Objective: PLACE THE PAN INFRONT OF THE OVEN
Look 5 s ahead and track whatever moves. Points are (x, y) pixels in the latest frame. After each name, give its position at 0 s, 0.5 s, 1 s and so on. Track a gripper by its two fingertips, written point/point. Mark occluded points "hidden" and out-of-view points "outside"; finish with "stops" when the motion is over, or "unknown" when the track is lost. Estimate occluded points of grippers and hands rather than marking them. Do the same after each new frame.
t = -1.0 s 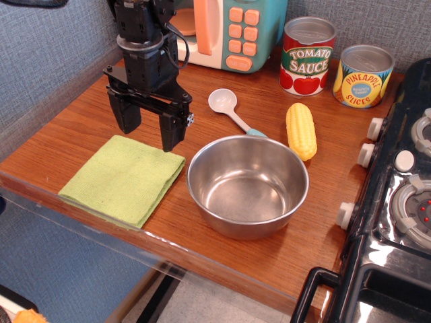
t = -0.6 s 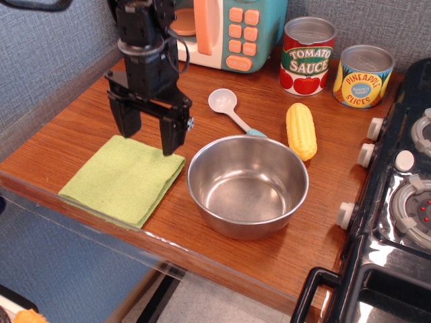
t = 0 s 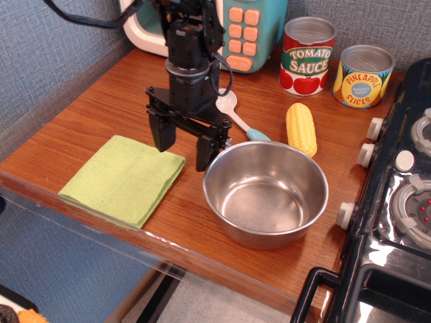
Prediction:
silver metal pan: (265, 194) (274, 199) (274, 199) (274, 199) (270, 188) (252, 175) (189, 94) (133, 88) (132, 83) stops
black robot gripper: (164, 149)/(203, 170) (169, 142)/(212, 167) (178, 130)/(223, 157) (205, 161)/(248, 187) (209, 185)/(230, 199) (193, 161)/(203, 168) (133, 99)/(143, 102) (88, 97)/(97, 96) (88, 95)/(98, 94) (79, 73)/(111, 79) (88, 66)/(129, 78)

